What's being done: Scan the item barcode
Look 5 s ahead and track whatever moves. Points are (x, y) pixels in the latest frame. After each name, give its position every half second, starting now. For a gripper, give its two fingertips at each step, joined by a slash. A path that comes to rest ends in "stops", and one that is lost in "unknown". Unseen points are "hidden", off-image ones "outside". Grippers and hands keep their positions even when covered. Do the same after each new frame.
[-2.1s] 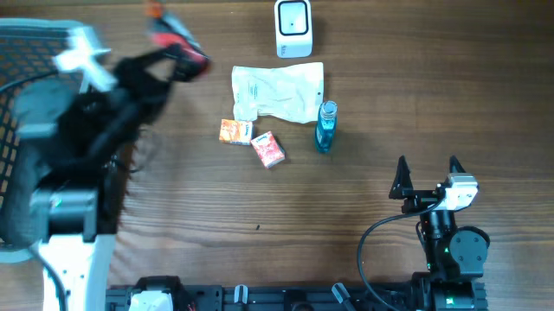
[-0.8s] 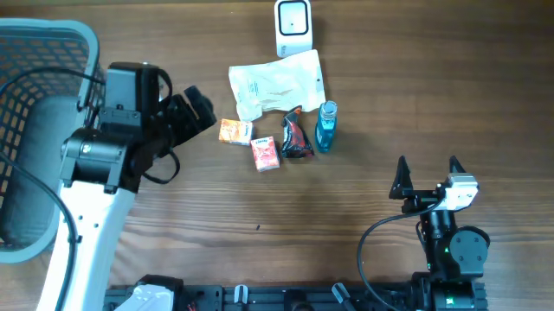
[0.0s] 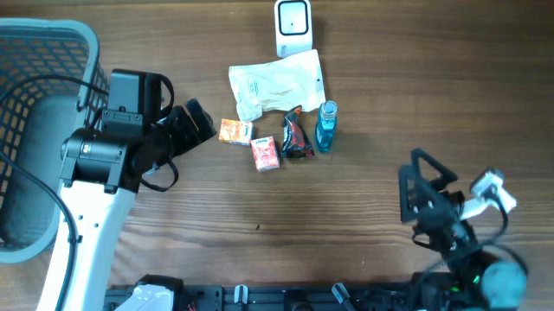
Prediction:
blue mouthwash bottle: (325, 128) (325, 128) (325, 128) (325, 128) (327, 128) (333, 129) (342, 133) (358, 133) (370, 132) stops
robot's right gripper: (401, 165)/(413, 150) (364, 124)/(397, 130) (319, 130)/(353, 117) (308, 123)/(346, 118) (323, 117)/(337, 116) (337, 117)/(347, 116) (343, 122)/(354, 121) (377, 118)/(391, 123) (361, 115)/(391, 124) (376, 123)/(426, 116) (349, 163)/(386, 149)

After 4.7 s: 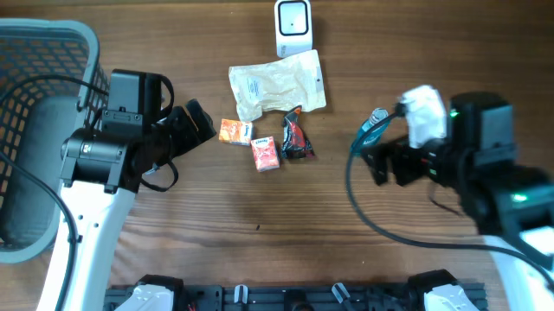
blue mouthwash bottle: (370, 132) (370, 132) (344, 118) (338, 113) (338, 113) (333, 115) (338, 112) (317, 46) (303, 7) (346, 24) (533, 96)
robot's right gripper: (362, 150)/(406, 131) (351, 155)/(387, 135) (361, 144)/(398, 125) (339, 125)/(374, 108) (320, 119)/(347, 92) (322, 125)/(351, 104) (327, 116)/(349, 107) (308, 28)/(336, 19) (281, 8)/(306, 3) (320, 7)/(346, 9) outside

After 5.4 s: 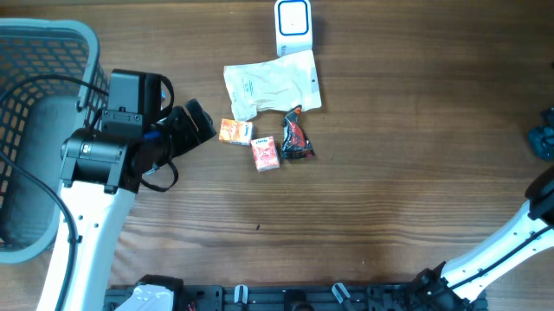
black and red packet: (296, 137) (296, 137) (296, 137) (296, 135) (295, 133) (295, 132) (298, 112) (299, 37) (357, 22) (433, 30) (526, 84)
robot's right gripper: outside (438, 8)/(456, 32) (281, 130)/(303, 130) (296, 133)/(301, 132) (298, 91)/(320, 89) (283, 125)/(303, 120) (290, 119)/(299, 117) (313, 14)/(318, 14) (299, 7)/(303, 10) outside/(406, 2) outside

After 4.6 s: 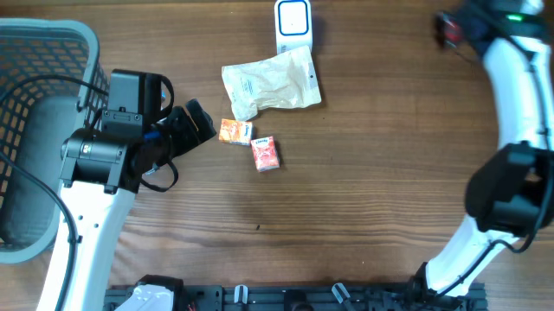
black and red packet: (448, 31) (545, 98) hidden hidden (545, 93) stops
pink tissue pack: (266, 154) (266, 154) (266, 154) (266, 154) (266, 154) (285, 144) (316, 129) (316, 129) hidden hidden hidden
robot's right gripper: (477, 21)/(480, 26) outside (413, 32)/(430, 49) (251, 131)/(273, 132) (259, 151)/(282, 149) (269, 154)/(272, 153) (313, 129)/(342, 127) (303, 129)/(327, 126) (307, 99)/(318, 98) outside (310, 38)/(320, 42)

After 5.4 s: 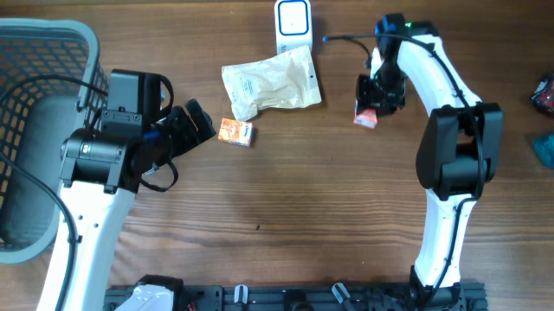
pink tissue pack: (366, 114) (365, 123) (340, 105) (334, 65) (335, 22) hidden hidden hidden (535, 118) (537, 126) (537, 126)
robot's right gripper: (358, 114)/(373, 117) (368, 118)/(386, 122) (347, 115)/(349, 116) (327, 62)/(326, 63) (334, 28)/(336, 30) outside (309, 13)/(312, 12) (519, 65)/(522, 67) (521, 102)/outside (361, 31)/(391, 44) (261, 75)/(275, 79)

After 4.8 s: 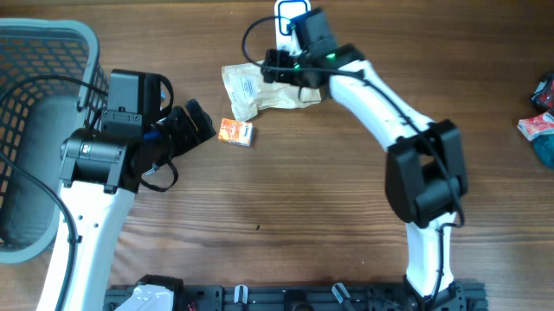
white plastic pouch: (271, 83) (291, 90) (306, 107) (306, 107) (338, 117) (344, 120) (343, 117) (341, 111) (335, 119) (326, 92) (293, 21)
robot's right gripper: (263, 70)/(293, 74) (290, 95)/(301, 98) (266, 90)/(303, 104) (288, 105)/(303, 137) (331, 116)/(359, 136) (325, 114)/(346, 137) (332, 122)/(345, 132) (332, 114)/(357, 118) (322, 113)/(346, 128) (328, 91)/(340, 93) outside

